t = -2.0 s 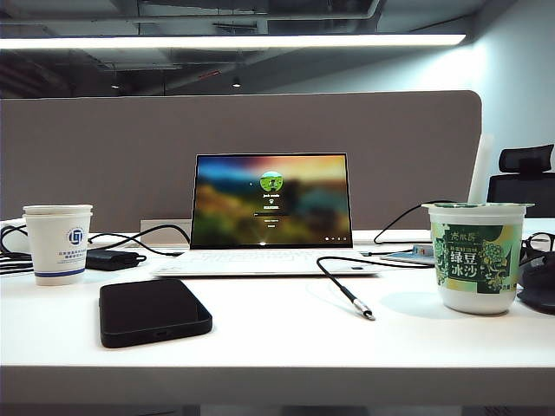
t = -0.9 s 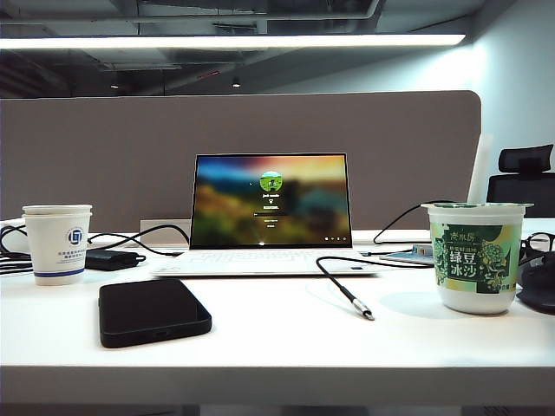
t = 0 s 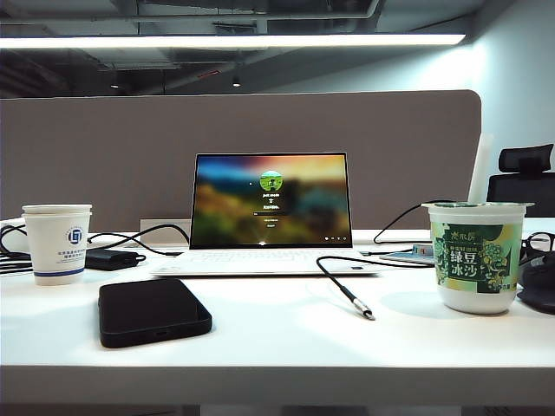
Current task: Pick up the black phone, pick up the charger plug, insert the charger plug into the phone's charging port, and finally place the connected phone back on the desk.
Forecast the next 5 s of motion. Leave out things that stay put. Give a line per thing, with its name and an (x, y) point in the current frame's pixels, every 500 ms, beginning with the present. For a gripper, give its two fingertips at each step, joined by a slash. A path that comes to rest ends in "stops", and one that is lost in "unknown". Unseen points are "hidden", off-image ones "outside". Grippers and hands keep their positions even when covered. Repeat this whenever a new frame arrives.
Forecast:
black phone: (154, 312) (154, 312) (154, 312) (154, 312) (154, 312) (154, 312) (154, 312) (153, 312) (151, 311) (135, 300) (139, 298)
robot's left gripper: outside outside (41, 74)/(42, 72) (55, 179)/(57, 177) (40, 273)/(91, 224) (72, 297)/(122, 247) (72, 306)/(123, 256) (76, 320)/(126, 269) (101, 322)/(147, 268) (144, 322)/(188, 266) (158, 306)/(167, 295)
robot's right gripper: outside (314, 24)/(317, 26) (271, 79)/(274, 81) (231, 139)/(233, 140) (203, 214)/(205, 214) (204, 260)/(207, 260) (204, 289)/(207, 288) (204, 290)/(207, 289) (192, 305)/(194, 304) (180, 308)/(183, 308) (180, 307)/(183, 307)

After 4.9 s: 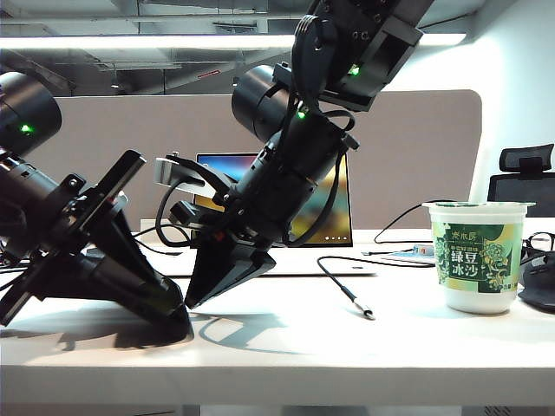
black phone: (139, 299) (145, 287) (156, 177) (160, 44) (176, 17) (204, 3) hidden hidden hidden hidden hidden
robot's left gripper: (155, 309)/(170, 291) (161, 299)/(165, 294) (188, 199)/(191, 195) (180, 40)/(181, 37) outside outside outside outside outside outside outside
robot's right gripper: (180, 307)/(183, 307) (189, 301)/(192, 301) (244, 142)/(246, 143) outside outside outside outside outside outside outside outside

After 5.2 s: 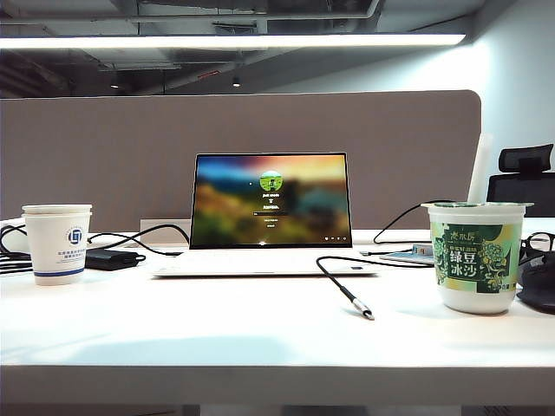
black phone: hidden hidden hidden hidden hidden hidden hidden (217, 26) (203, 51) (203, 58) (202, 58)
robot's left gripper: outside outside outside outside outside outside outside (180, 6)/(181, 3) (178, 15)/(179, 12) stops
robot's right gripper: outside outside outside outside outside outside outside outside (254, 7)/(257, 29) (238, 55)/(241, 72) (231, 82)/(233, 91)

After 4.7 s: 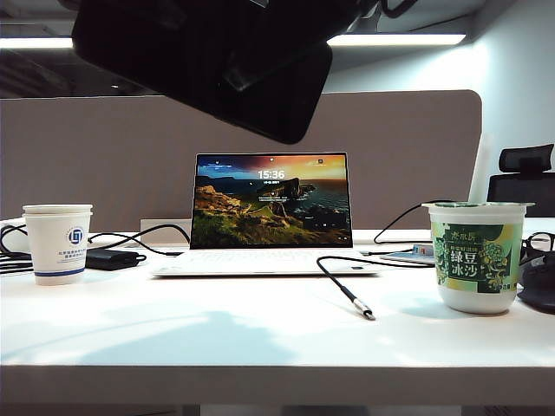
black phone: (202, 58) (201, 59) (199, 63) (206, 74) hidden hidden hidden hidden hidden hidden hidden
robot's left gripper: (179, 17)/(179, 15) (179, 17)/(179, 15) (172, 28)/(171, 26) (175, 26)/(174, 21) (187, 10)/outside outside outside stops
robot's right gripper: (232, 81)/(234, 92) (232, 84)/(234, 91) (232, 86)/(233, 89) (233, 87)/(234, 89) (269, 32)/(270, 34) outside outside stops

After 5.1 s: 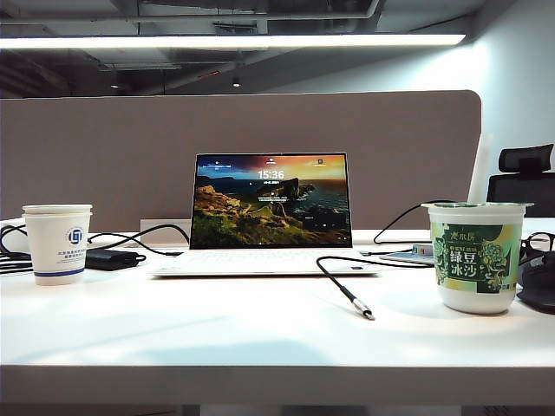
black phone: hidden hidden hidden (176, 3) (159, 4) (142, 5) stops
green-labelled drink cup with straw: (477, 257) (477, 257) (477, 257) (477, 257) (477, 257) (477, 257) (477, 257) (477, 257) (477, 257) (484, 253) (495, 248)
robot's right gripper: outside outside outside outside (289, 42)/(318, 67) (289, 166)/(326, 174) (313, 254)/(350, 252) (334, 249)/(374, 245) (319, 271)/(359, 270) (327, 308)/(367, 304) (327, 308)/(368, 304)

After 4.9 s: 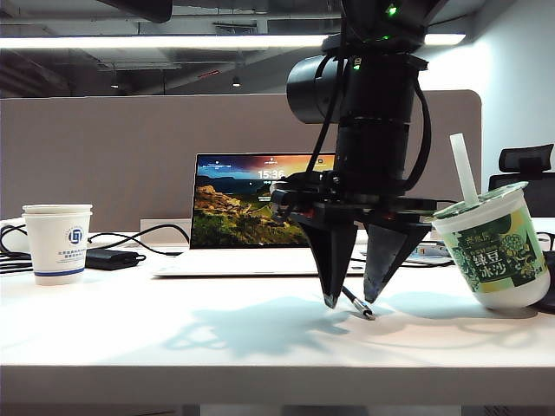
silver charger plug on black cable: (362, 308) (362, 308) (362, 308) (362, 308) (362, 308) (362, 308) (362, 308) (358, 308) (351, 310) (359, 311) (374, 312)
green-labelled drink cup with straw: (493, 248) (501, 251) (507, 253) stops
robot's right gripper: (327, 308)/(368, 304) (327, 308)/(368, 304) (317, 292)/(356, 289) (311, 289)/(348, 285) (315, 290)/(352, 285) (323, 292)/(360, 291) (324, 305)/(362, 305) (329, 313)/(367, 312) (342, 307)/(345, 307) (316, 306)/(339, 308) (313, 311)/(349, 314)

